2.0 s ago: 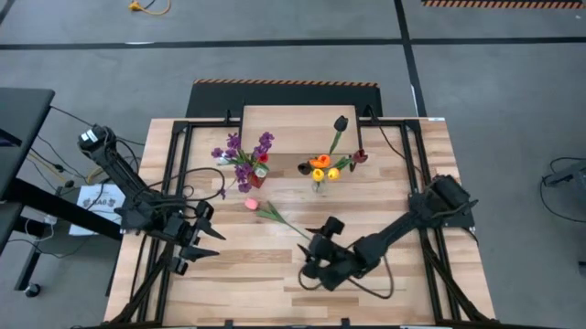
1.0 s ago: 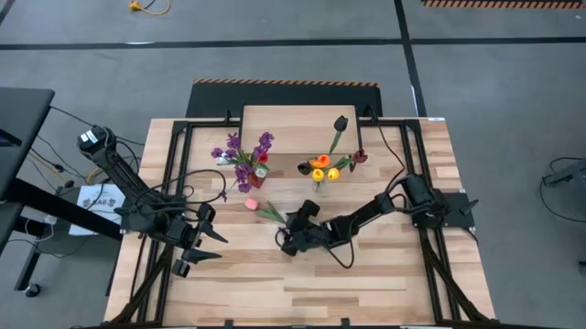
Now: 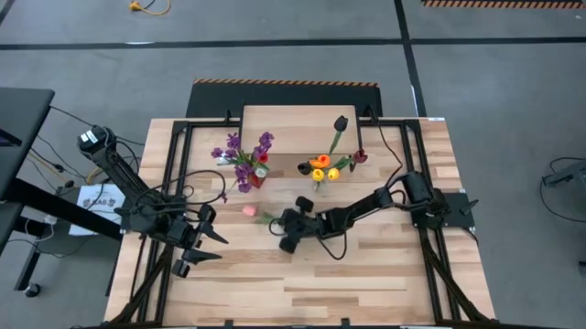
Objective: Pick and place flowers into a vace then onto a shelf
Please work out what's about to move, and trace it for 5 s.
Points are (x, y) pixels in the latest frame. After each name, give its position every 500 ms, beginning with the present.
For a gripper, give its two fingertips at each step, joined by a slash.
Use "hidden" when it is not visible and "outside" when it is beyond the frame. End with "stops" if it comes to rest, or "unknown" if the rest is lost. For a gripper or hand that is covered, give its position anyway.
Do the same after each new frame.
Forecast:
pink tulip: (272, 219) (268, 268) (264, 286) (259, 265) (256, 260) (256, 259) (254, 257) (250, 256) (250, 255) (264, 257) (276, 258)
robot's left gripper: (228, 244)/(222, 257) (228, 244)/(222, 257) (230, 242)/(225, 255) (253, 238)/(249, 251) (272, 252)/(269, 267) (273, 255)/(270, 269) (270, 258)/(270, 259) (263, 252)/(263, 252) (260, 256)/(260, 256) (279, 260)/(279, 260) (284, 260)/(284, 260)
robot's right gripper: (281, 230)/(282, 230) (281, 271)/(281, 271) (277, 285)/(277, 285) (267, 256)/(267, 256) (269, 255)/(269, 255) (269, 255)/(269, 254) (269, 256)/(269, 255) (270, 263)/(270, 254) (268, 262)/(268, 246) (268, 260)/(268, 245) (268, 256)/(268, 249)

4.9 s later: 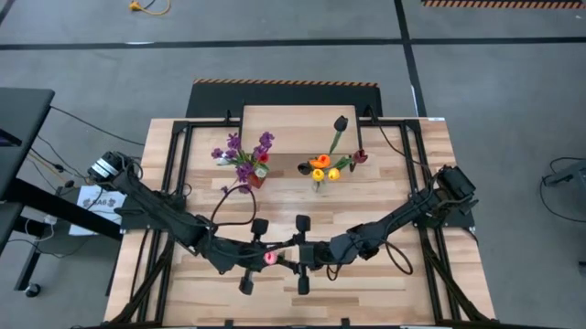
pink tulip: (276, 258) (276, 258) (278, 259) (308, 269) (356, 237) (382, 169) (396, 125) (356, 110) (336, 108) (332, 117) (330, 123)
robot's left gripper: (284, 261)/(284, 261) (284, 258)/(283, 262) (279, 253)/(276, 267) (253, 250)/(252, 266) (247, 249)/(243, 265) (236, 254)/(230, 270) stops
robot's right gripper: (268, 258)/(268, 247) (268, 254)/(268, 254) (269, 254)/(269, 254) (293, 275)/(293, 275) (347, 247)/(347, 247) (398, 168)/(398, 168) (399, 122)/(399, 122) (352, 92)/(352, 92) (329, 98)/(329, 98) (326, 107)/(326, 107) (323, 116)/(323, 115)

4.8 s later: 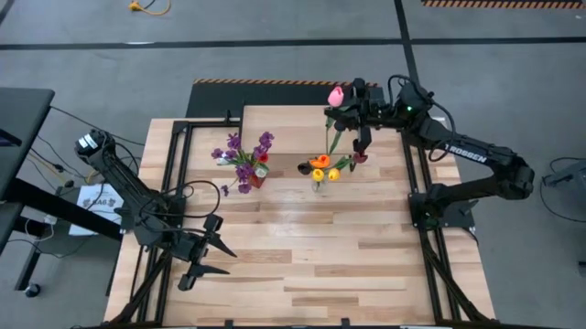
pink tulip: (331, 122) (329, 125) (326, 131) (324, 136) (323, 139) (320, 142) (317, 145) (314, 152) (310, 156) stops
robot's left gripper: (236, 258)/(230, 273) (236, 258)/(230, 273) (236, 258)/(230, 273) (236, 258)/(230, 273) (236, 258)/(230, 273) (236, 258)/(230, 273) (236, 258)/(230, 273) (236, 258)/(230, 273) (236, 258)/(230, 273) (232, 247)/(229, 263) (205, 261)/(200, 277)
robot's right gripper: (325, 110)/(325, 110) (323, 116)/(323, 116) (321, 118)/(321, 118) (319, 124)/(319, 124) (319, 121)/(319, 121) (315, 125)/(315, 125) (309, 130)/(309, 129) (312, 136)/(313, 129) (330, 141)/(333, 130) (333, 149)/(333, 136) (352, 210)/(352, 198)

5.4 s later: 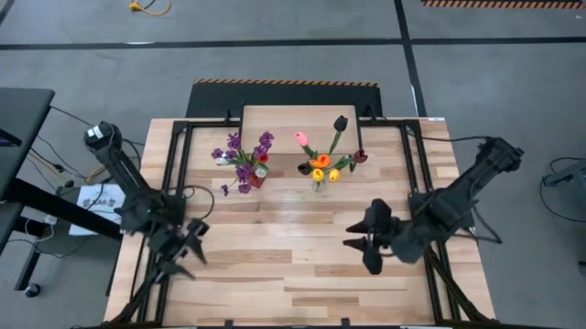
robot's left gripper: (205, 268)/(195, 281) (224, 236)/(217, 249) (232, 237)/(227, 249) (233, 237)/(228, 250) (233, 238)/(227, 250) (233, 238)/(228, 250) (233, 238)/(227, 250) (234, 235)/(229, 247) (234, 235)/(229, 247) (235, 227)/(232, 240) (235, 227)/(232, 240)
robot's right gripper: (344, 241)/(346, 231) (337, 222)/(343, 214) (328, 199)/(336, 194) (317, 196)/(329, 187) (321, 184)/(335, 178) (319, 181)/(333, 175) (320, 194)/(334, 185) (331, 240)/(339, 228) (320, 265)/(317, 246) (342, 210)/(344, 195) (330, 192)/(338, 180)

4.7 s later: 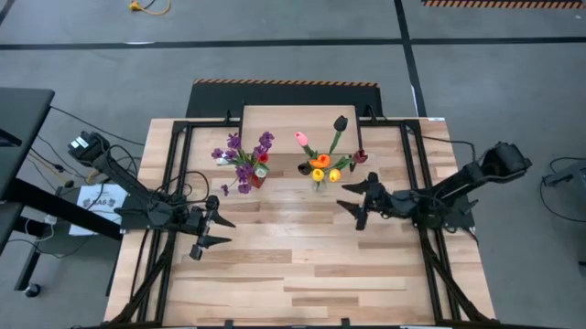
pink tulip: (309, 156) (309, 156) (309, 156) (310, 155) (310, 153) (310, 152) (309, 155) (311, 157) (318, 155) (332, 142) (340, 122)
clear glass vase with tulips: (325, 168) (325, 168) (325, 168) (325, 168) (325, 166) (324, 165) (324, 168) (327, 171) (335, 168) (351, 156) (359, 136)
robot's right gripper: (337, 201)/(341, 187) (325, 190)/(334, 178) (320, 182)/(331, 171) (320, 175)/(331, 166) (315, 172)/(326, 162) (317, 171)/(325, 163) (316, 173)/(325, 165) (315, 177)/(323, 170) (318, 177)/(326, 168) (331, 167)/(338, 158) (337, 147)/(346, 138)

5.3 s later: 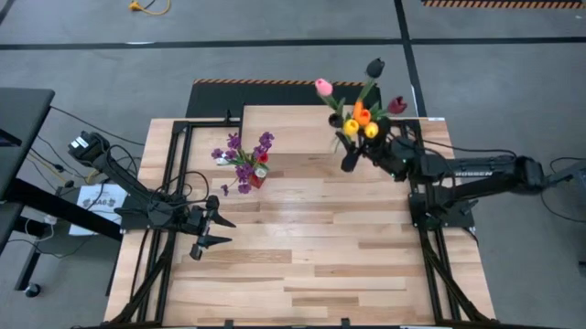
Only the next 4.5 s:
pink tulip: (335, 110) (334, 92) stops
clear glass vase with tulips: (354, 122) (353, 106) (351, 103) stops
robot's left gripper: (236, 227)/(232, 239) (236, 227)/(232, 239) (236, 227)/(232, 239) (236, 227)/(232, 239) (236, 227)/(232, 239) (236, 227)/(232, 239) (236, 227)/(233, 239) (236, 208)/(237, 220) (237, 198)/(240, 209) (237, 185)/(242, 196)
robot's right gripper: (337, 132)/(345, 124) (337, 118)/(346, 110) (334, 114)/(343, 106) (332, 118)/(344, 108) (334, 120)/(347, 109) (341, 133)/(352, 121) (337, 174)/(342, 157) (341, 211)/(344, 193) (332, 218)/(338, 201) (328, 220)/(334, 204)

